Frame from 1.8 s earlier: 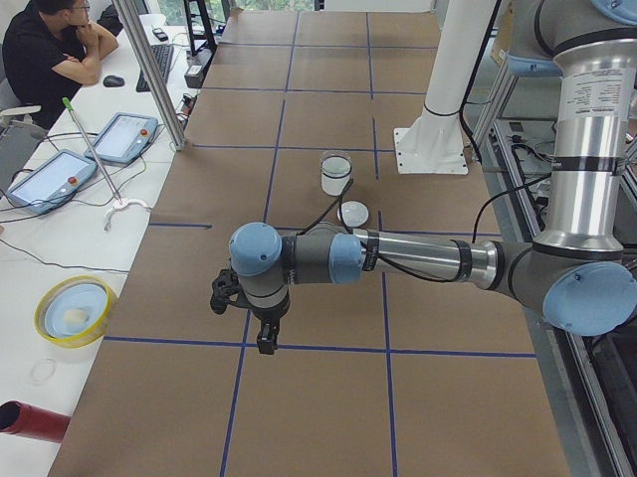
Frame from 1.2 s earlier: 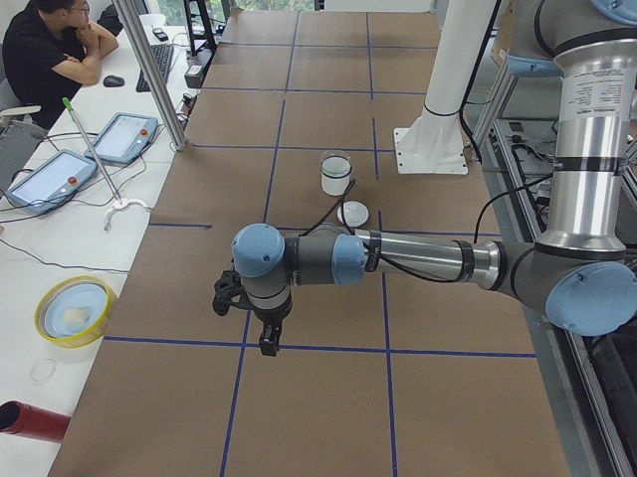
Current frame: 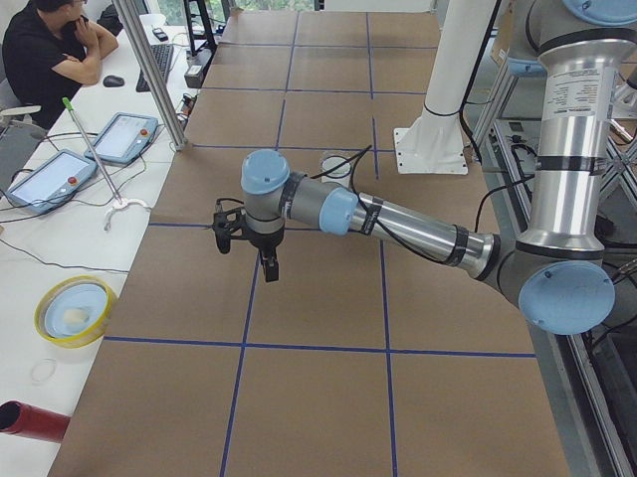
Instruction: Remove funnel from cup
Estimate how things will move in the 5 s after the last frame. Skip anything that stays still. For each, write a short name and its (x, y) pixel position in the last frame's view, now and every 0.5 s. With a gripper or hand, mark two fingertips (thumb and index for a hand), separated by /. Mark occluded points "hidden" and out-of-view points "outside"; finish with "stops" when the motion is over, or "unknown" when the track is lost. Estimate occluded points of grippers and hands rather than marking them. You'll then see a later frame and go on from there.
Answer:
clear glass funnel: (336, 164) (336, 164) (336, 164) (336, 164) (336, 164) (336, 164) (333, 159) (326, 148) (315, 137) (277, 138) (258, 159)
seated person's hand: (78, 23)/(83, 17) (78, 24)/(84, 18) (79, 25)/(85, 20) (80, 27)/(87, 22) (82, 29)/(89, 24) (84, 29)/(91, 24) (85, 31)/(91, 26) stops
robot's left gripper: (269, 278)/(264, 247) (284, 198)/(271, 174) (308, 156)/(290, 139) (330, 156)/(312, 143) (333, 161)/(315, 150) (330, 164)/(315, 153) (327, 163)/(321, 159) (326, 154)/(325, 153) (303, 130)/(302, 129) (262, 126)/(261, 125) (236, 154)/(235, 153)

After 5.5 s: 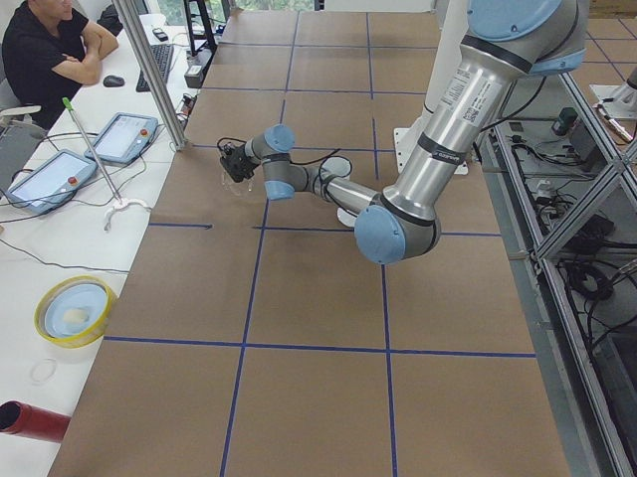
robot's left gripper: (228, 169)/(227, 168) (229, 175)/(229, 174) (233, 174)/(232, 173) (240, 179)/(231, 166) (266, 175)/(251, 155) (309, 185)/(296, 164) (351, 203)/(335, 186) (362, 212)/(346, 197) (360, 214)/(347, 201) (357, 212)/(350, 205) (359, 201)/(352, 196)

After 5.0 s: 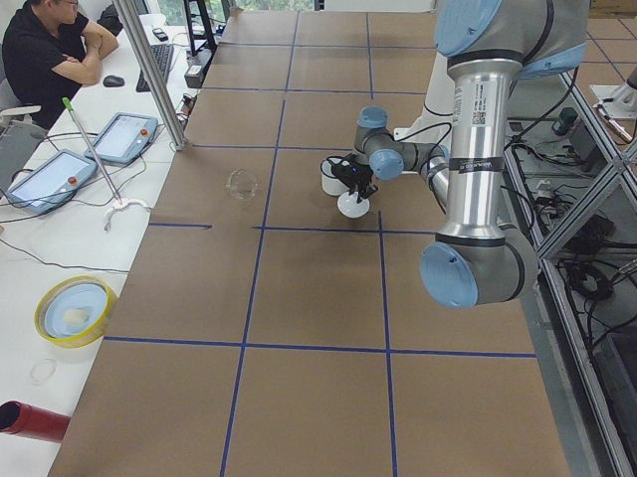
white round lid: (353, 204) (350, 189) (346, 175) (342, 165) (339, 164) (335, 162) stops
robot's left gripper: (358, 203)/(351, 197) (357, 185)/(350, 179) (352, 166)/(345, 160) (347, 161)/(340, 157) (346, 161)/(340, 156) (340, 159)/(334, 154) (339, 159)/(332, 154) (337, 161)/(331, 156) (337, 161)/(331, 156) (339, 162)/(330, 155) (335, 162)/(320, 147)

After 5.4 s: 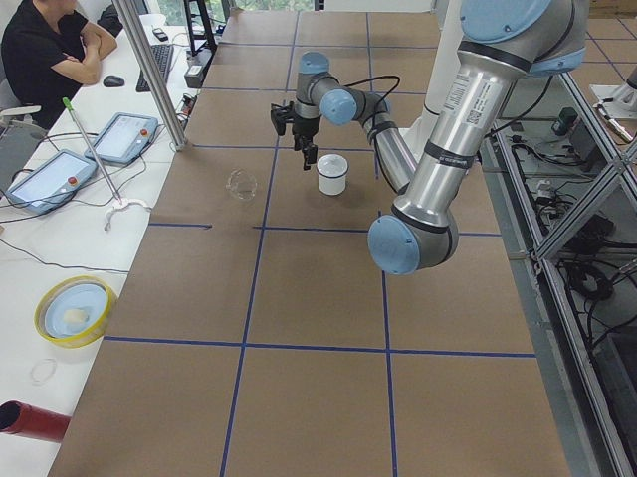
robot's left gripper: (305, 172)/(297, 154) (278, 234)/(279, 208) (275, 334)/(284, 300) (289, 361)/(296, 323) (290, 358)/(297, 320) (291, 353)/(298, 315) (300, 352)/(305, 313) (297, 350)/(302, 312) (294, 362)/(300, 323) (290, 364)/(298, 325) (288, 362)/(296, 324)

